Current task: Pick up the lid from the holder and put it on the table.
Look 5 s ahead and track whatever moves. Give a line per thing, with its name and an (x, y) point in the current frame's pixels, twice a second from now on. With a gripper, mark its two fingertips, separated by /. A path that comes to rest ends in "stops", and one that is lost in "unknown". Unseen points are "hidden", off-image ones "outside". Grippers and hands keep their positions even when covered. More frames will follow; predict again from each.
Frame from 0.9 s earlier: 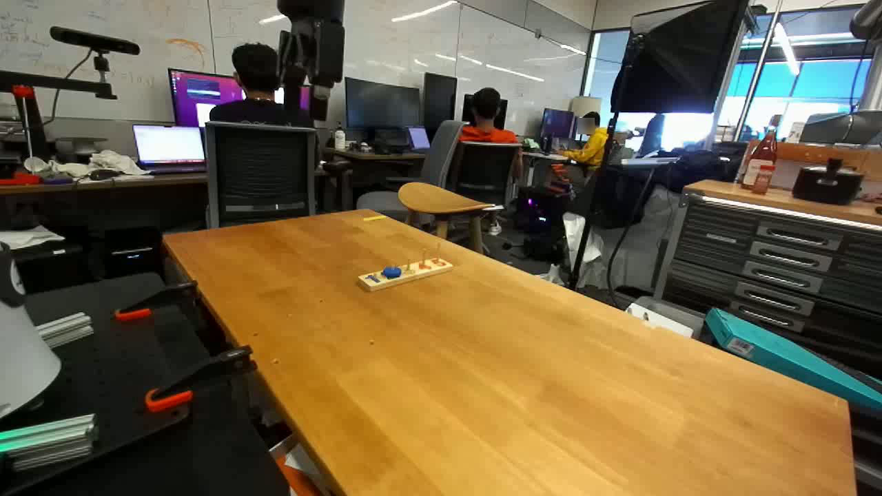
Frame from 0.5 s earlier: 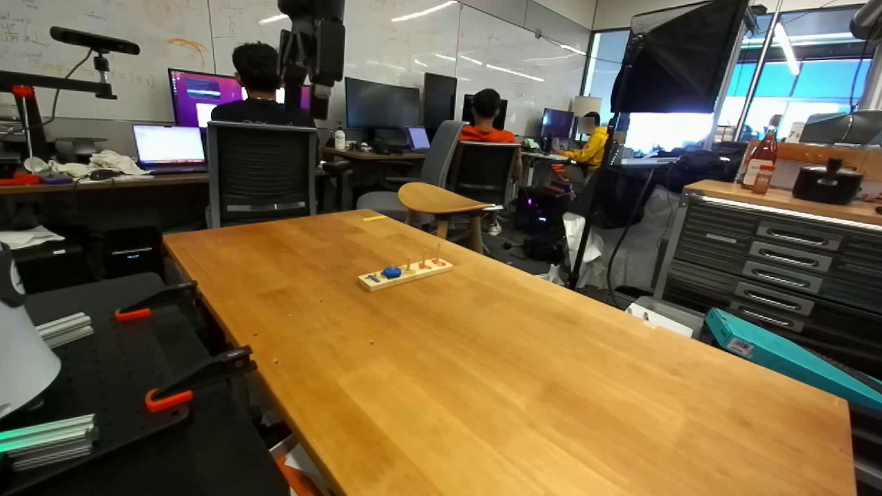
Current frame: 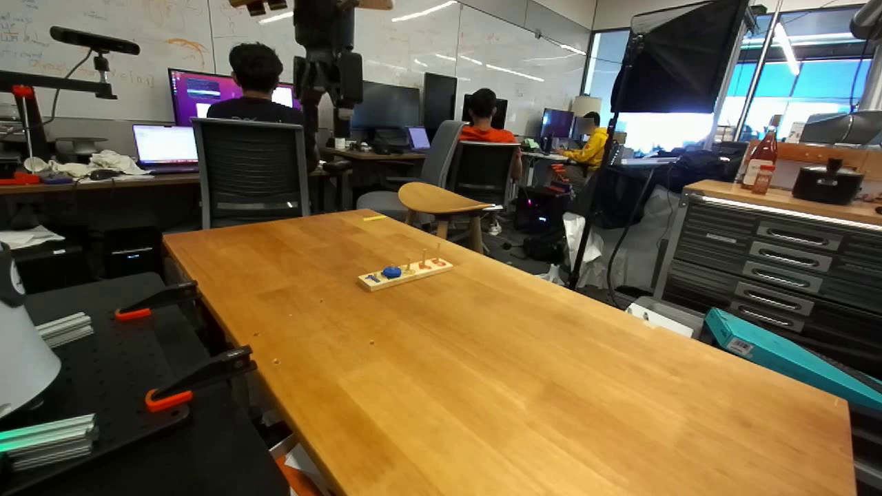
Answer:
blue round lid: (391, 273) (391, 273) (391, 273) (391, 273) (391, 273) (391, 273) (391, 273) (391, 272) (390, 270) (389, 269) (402, 245)
gripper: (342, 138)/(313, 134) (389, 177)/(357, 170) (395, 233)/(365, 222) (394, 260)/(366, 248) (400, 259)/(372, 248) (405, 267)/(377, 254) (398, 278)/(376, 268) (398, 274)/(383, 267) (399, 273)/(380, 264) (396, 273)/(383, 267) (406, 244)/(394, 239)

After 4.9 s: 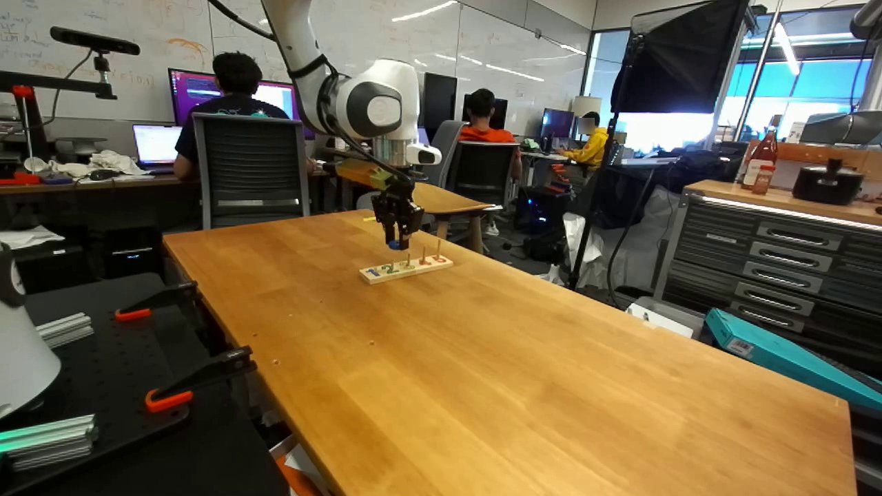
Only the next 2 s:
blue round lid: (397, 244) (432, 250) (430, 285) (427, 310) (427, 310)
gripper: (403, 249)/(391, 244) (439, 251)/(426, 246) (439, 302)/(426, 295) (431, 258)/(402, 248) (413, 160)/(382, 156)

